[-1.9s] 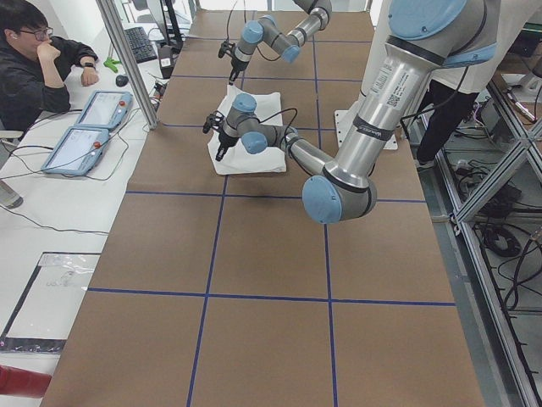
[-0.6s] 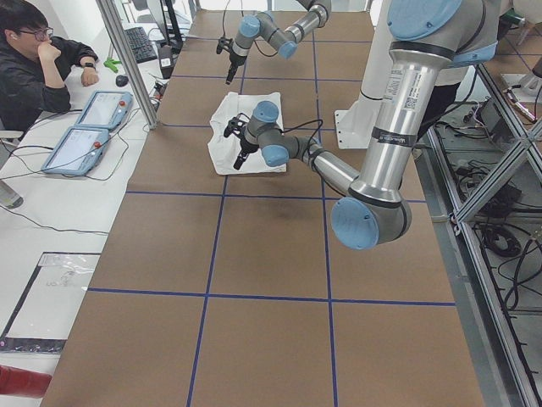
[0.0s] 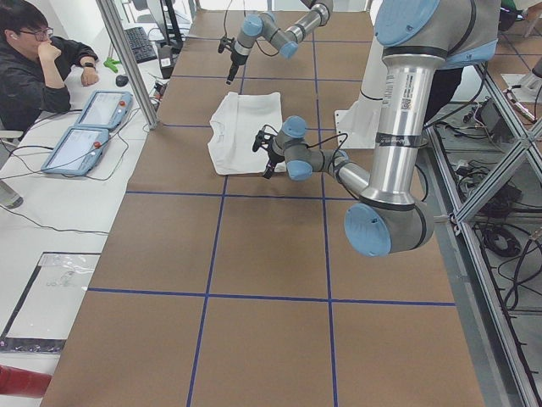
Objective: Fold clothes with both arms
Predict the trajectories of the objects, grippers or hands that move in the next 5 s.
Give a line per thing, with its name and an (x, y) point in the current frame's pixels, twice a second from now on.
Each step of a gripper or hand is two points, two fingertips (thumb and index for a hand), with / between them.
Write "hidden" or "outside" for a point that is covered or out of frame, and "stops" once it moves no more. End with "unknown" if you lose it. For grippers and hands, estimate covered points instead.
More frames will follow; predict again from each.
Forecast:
white shirt: (246, 134) (246, 134) (246, 134) (239, 137) (230, 142) (221, 147) (219, 149) stops
hand on the left: (46, 46)/(51, 40) (39, 47)/(40, 39) (33, 47)/(29, 39) (32, 46)/(27, 37) (33, 44)/(29, 34) (34, 42)/(30, 31) (32, 42)/(28, 30) (30, 43)/(26, 29) (28, 44)/(23, 29) stops
robot's left gripper: (264, 176)/(271, 159) (275, 172)/(279, 158) (277, 164)/(277, 164) (263, 172)/(263, 171) (213, 184)/(213, 183) (173, 176)/(173, 175) (162, 173)/(171, 164) (166, 174)/(178, 161) stops
robot's right gripper: (228, 84)/(232, 73) (229, 84)/(233, 73) (229, 84)/(233, 73) (229, 85)/(233, 74) (229, 85)/(233, 74) (229, 86)/(233, 75) (225, 92)/(231, 82) (215, 110)/(222, 102) (218, 117)/(223, 111) (221, 121)/(226, 115) (223, 122)/(227, 118)

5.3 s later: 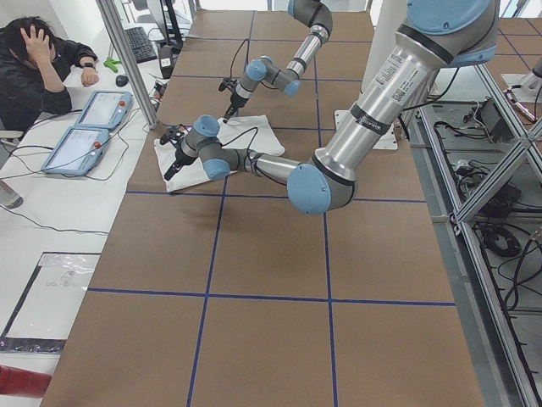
white shirt: (217, 150) (229, 142) (241, 134) (251, 127) stops
robot's right gripper: (224, 123)/(227, 119) (227, 121)/(228, 120) (254, 111)/(254, 110) (267, 99)/(268, 98) (257, 96)/(260, 89) (232, 111)/(238, 98) (221, 117)/(227, 104) (219, 119)/(225, 105) (218, 112)/(223, 97) (223, 96)/(224, 79) (224, 96)/(225, 81)

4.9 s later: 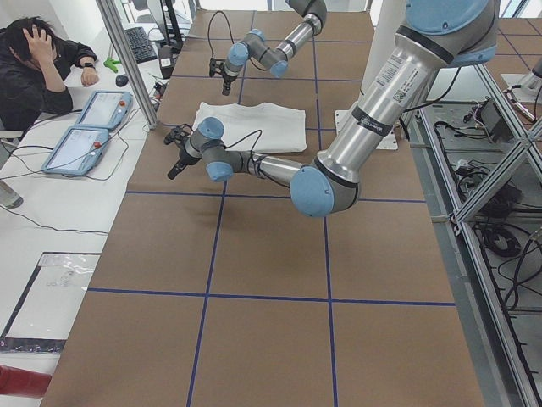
robot's right gripper: (224, 94)/(225, 78) (226, 106)/(231, 92) (233, 115)/(237, 102) (235, 116)/(236, 108) (235, 118)/(237, 109) (236, 118)/(238, 111) (237, 114)/(237, 114) (236, 106)/(236, 106) (239, 104)/(239, 100) (239, 106)/(239, 91) (253, 111)/(255, 96)

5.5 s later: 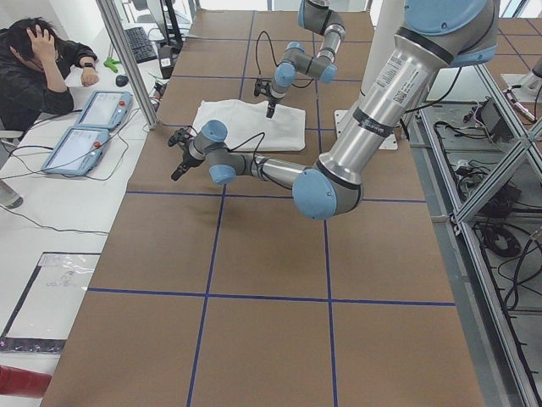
hand on the left: (32, 44)/(27, 29) (32, 44)/(27, 29) (33, 44)/(28, 29) (33, 44)/(28, 29) (33, 44)/(28, 29) (34, 44)/(29, 29) (34, 44)/(29, 29) (35, 44)/(30, 28) (36, 44)/(31, 28) (41, 45)/(39, 33) (47, 46)/(47, 37)
robot's left gripper: (174, 178)/(187, 165) (174, 178)/(187, 166) (174, 179)/(187, 166) (174, 178)/(187, 165) (182, 173)/(195, 159) (208, 160)/(219, 143) (257, 142)/(262, 124) (291, 142)/(292, 124) (300, 147)/(298, 130) (297, 153)/(295, 136) (296, 150)/(296, 141)
robot's right gripper: (268, 116)/(271, 100) (269, 114)/(272, 97) (271, 108)/(274, 92) (279, 92)/(280, 75) (277, 89)/(278, 75) (281, 81)/(282, 71) (286, 68)/(289, 64) (288, 73)/(292, 69) (286, 81)/(292, 76) stops

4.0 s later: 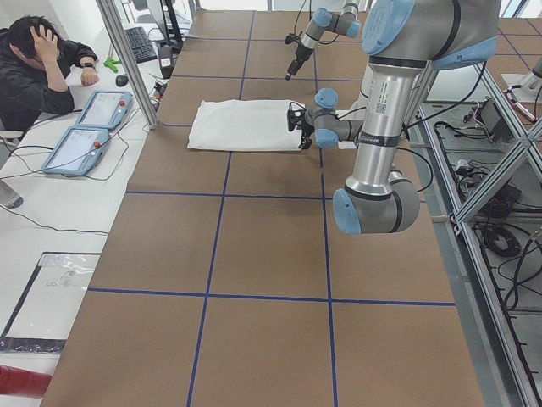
hand on the left: (36, 44)/(31, 28) (41, 45)/(39, 33) (48, 46)/(47, 37) (55, 45)/(55, 36) (57, 48)/(58, 40) (56, 51)/(57, 45) (43, 49)/(39, 41) (32, 48)/(25, 39) (25, 48)/(21, 38) (19, 49)/(16, 37) (14, 48)/(11, 35)
robot's left gripper: (299, 148)/(298, 130) (297, 153)/(295, 136) (296, 150)/(296, 141) (297, 149)/(296, 143) (297, 145)/(296, 145) (296, 145)/(296, 144) (296, 144)/(296, 144) stops
robot's right gripper: (287, 81)/(292, 76) (287, 81)/(293, 77) (288, 82)/(294, 78) (289, 83)/(295, 79) (293, 91)/(300, 87) (293, 106)/(303, 103) (296, 110)/(306, 108) (297, 111)/(307, 109) (295, 114)/(306, 111) (295, 114)/(303, 113) (296, 115)/(297, 115)

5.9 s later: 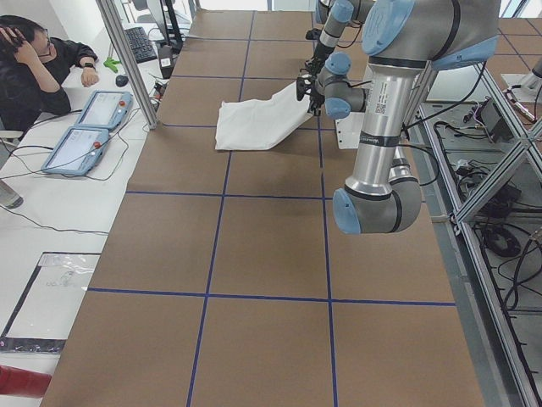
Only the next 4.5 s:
hand on the left: (10, 45)/(2, 31) (9, 45)/(1, 32) (10, 46)/(2, 34) (14, 47)/(8, 36) (18, 47)/(15, 38) (20, 48)/(18, 37) (20, 50)/(17, 31) (20, 51)/(16, 25) (20, 47)/(16, 26) (19, 45)/(15, 26)
robot's left gripper: (309, 112)/(309, 112) (310, 97)/(310, 97) (277, 107)/(277, 107) (255, 124)/(256, 124) (249, 138)/(249, 137) (247, 141)/(247, 141) (234, 142)/(240, 129) (223, 145)/(232, 131) stops
robot's right gripper: (309, 82)/(310, 82) (306, 74)/(307, 74) (279, 81)/(280, 81) (259, 90)/(260, 90) (251, 101)/(252, 101) (249, 103)/(250, 103) (244, 103)/(252, 100) (252, 115)/(262, 108) (238, 112)/(248, 104) (235, 114)/(246, 107)

